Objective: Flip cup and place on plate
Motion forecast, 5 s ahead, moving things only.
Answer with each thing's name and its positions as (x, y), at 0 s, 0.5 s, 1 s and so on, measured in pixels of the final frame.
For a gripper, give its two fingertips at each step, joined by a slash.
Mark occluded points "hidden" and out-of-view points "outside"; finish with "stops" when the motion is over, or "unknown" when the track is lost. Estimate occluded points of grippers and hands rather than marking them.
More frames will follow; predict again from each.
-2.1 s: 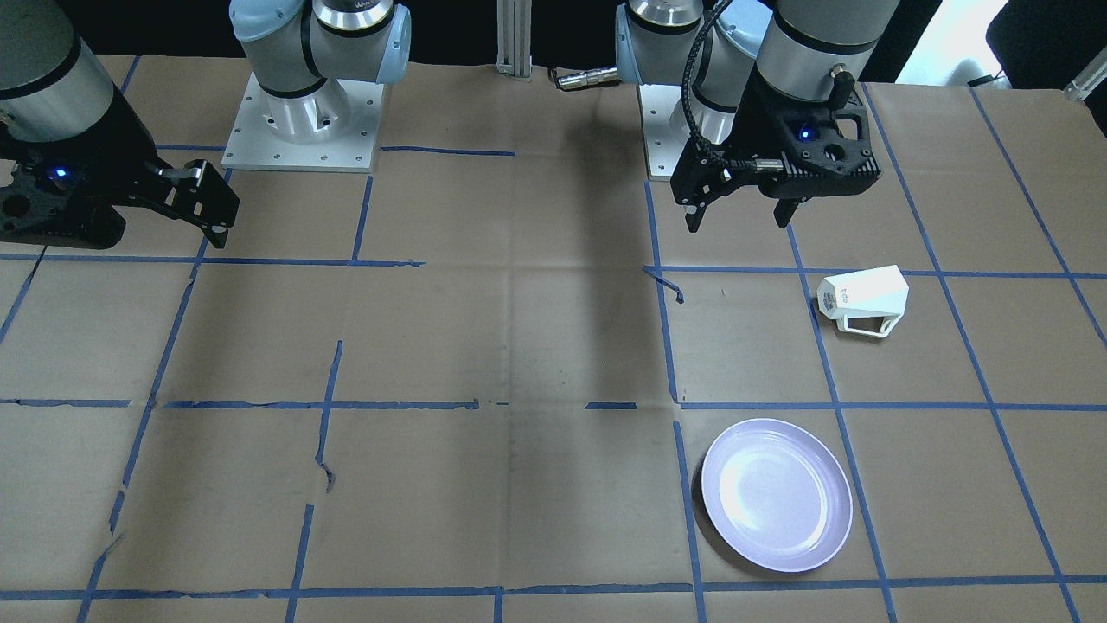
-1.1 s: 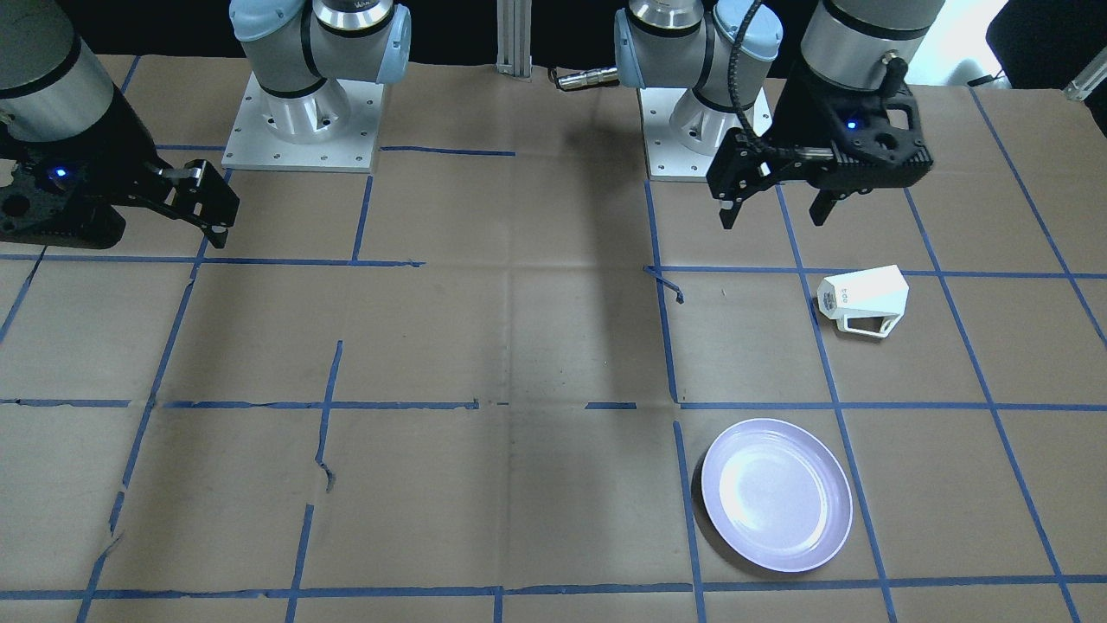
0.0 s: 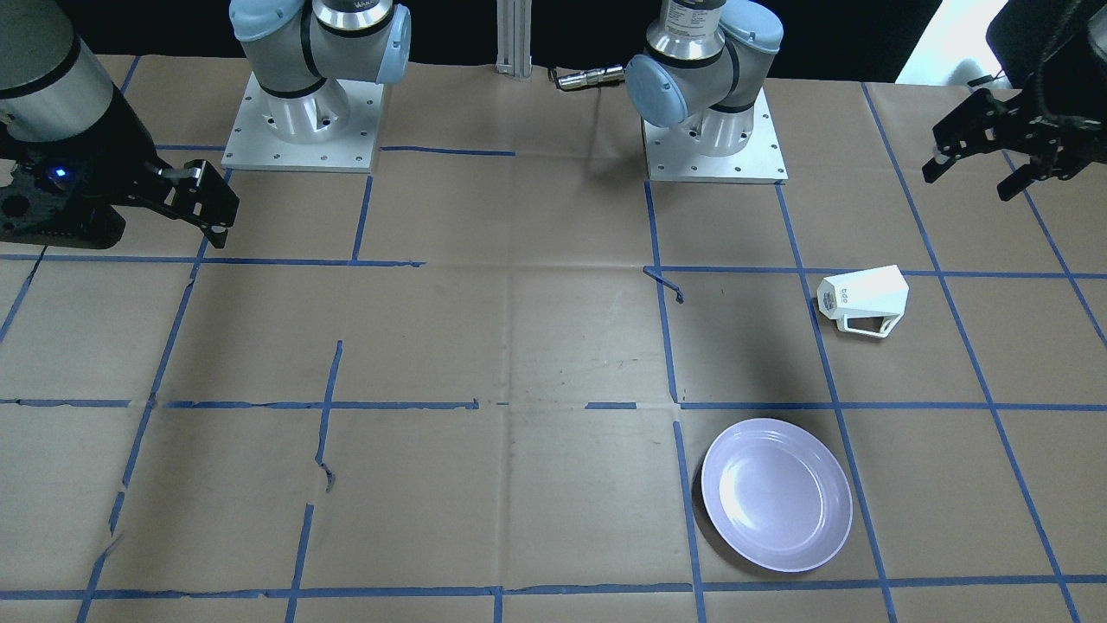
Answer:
robot's left gripper: (994, 196)/(925, 180) (1020, 209)/(977, 180) (996, 259)/(978, 222) (949, 294)/(944, 255) (917, 311)/(920, 274) (902, 300)/(914, 263) (891, 294)/(909, 259) (885, 296)/(904, 262) (878, 294)/(899, 262) (873, 292)/(891, 265) (875, 281)/(877, 277)

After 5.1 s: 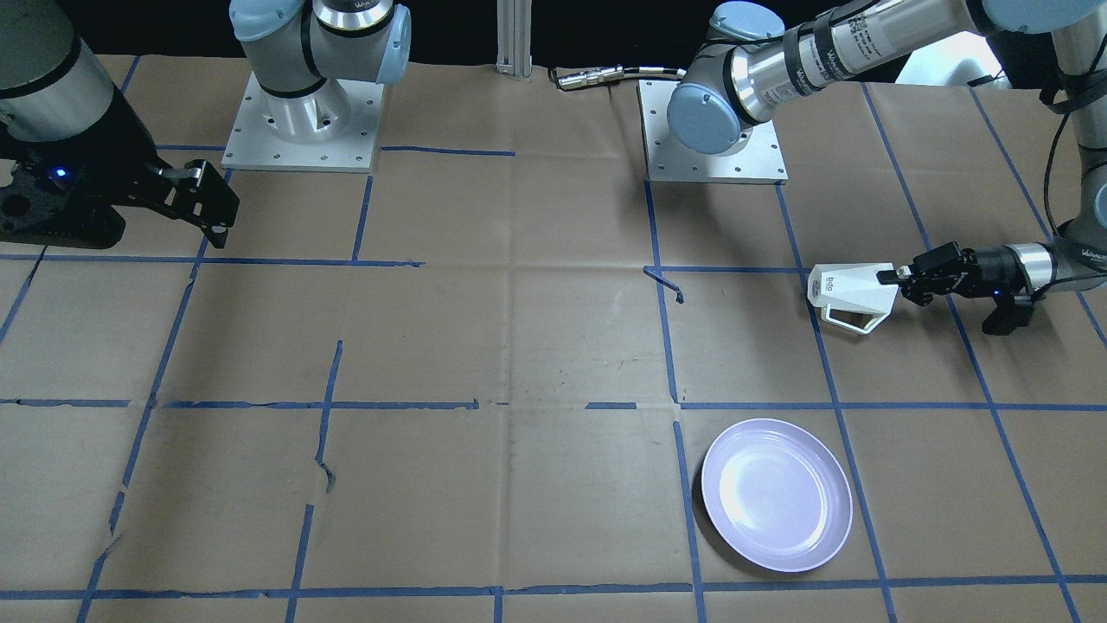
white faceted cup with handle: (853, 294) (887, 266) (916, 251) (927, 282) (910, 327) (864, 386) (818, 446) (784, 483) (775, 473) (768, 466) (768, 466)
robot's left gripper: (877, 280)/(878, 278) (902, 269)/(903, 268) (942, 220)/(942, 219) (941, 240)/(939, 239) (896, 323)/(893, 322) (806, 411)/(803, 410) (772, 456)/(769, 455) (782, 460)/(773, 456) (831, 453)/(767, 430) (861, 363)/(777, 337) (854, 265)/(767, 256)

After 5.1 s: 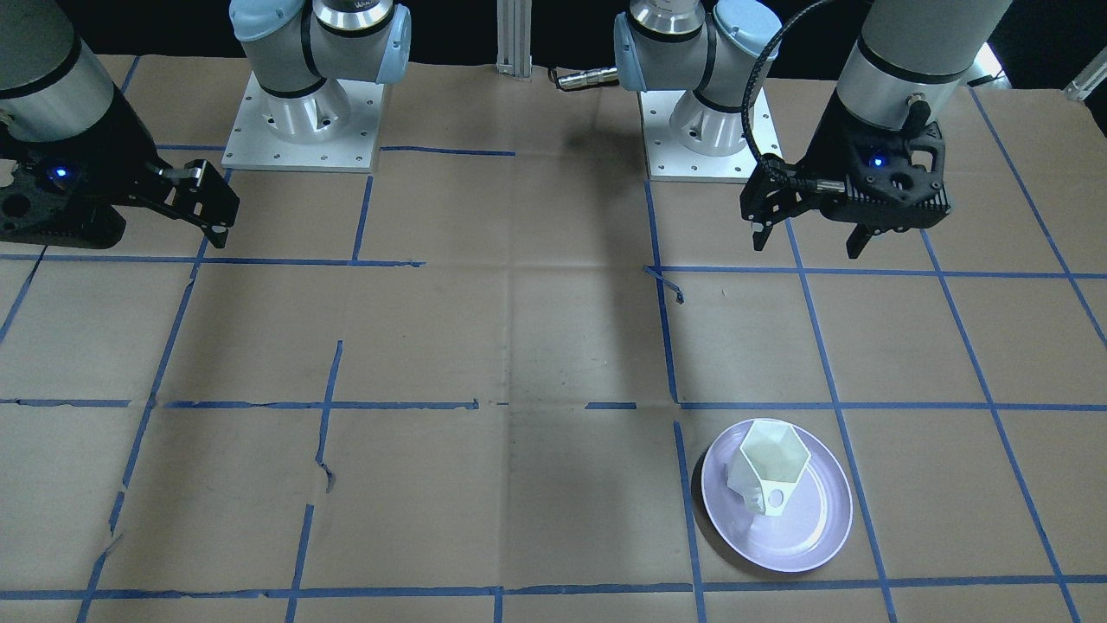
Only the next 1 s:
robot's left gripper: (846, 254)/(760, 246) (803, 232)/(718, 229) (775, 248)/(689, 246)

